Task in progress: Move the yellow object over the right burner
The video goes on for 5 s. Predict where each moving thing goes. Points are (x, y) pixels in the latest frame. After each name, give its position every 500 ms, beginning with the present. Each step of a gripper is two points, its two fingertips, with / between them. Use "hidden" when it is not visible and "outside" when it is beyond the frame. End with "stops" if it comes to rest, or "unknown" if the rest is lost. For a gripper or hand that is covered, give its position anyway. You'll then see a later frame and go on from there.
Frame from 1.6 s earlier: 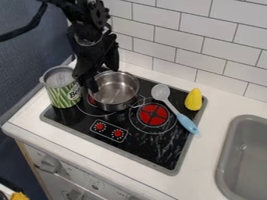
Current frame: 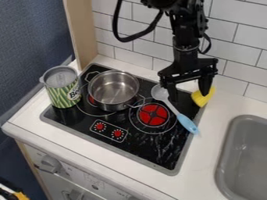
yellow toy corn: (203, 96) (206, 101) (209, 105) (213, 109) (212, 114) (200, 108) (174, 115) (161, 119) (153, 121) (153, 122) (162, 116)
black robot gripper: (175, 101)/(204, 95) (184, 106)/(211, 101) (193, 111)/(218, 108) (202, 116)/(225, 114) (201, 119)/(224, 118) (189, 116)/(214, 112) (163, 124)/(189, 118) (150, 126)/(173, 121) (142, 127)/(167, 123) (140, 128)/(173, 122) (149, 122)/(183, 109)

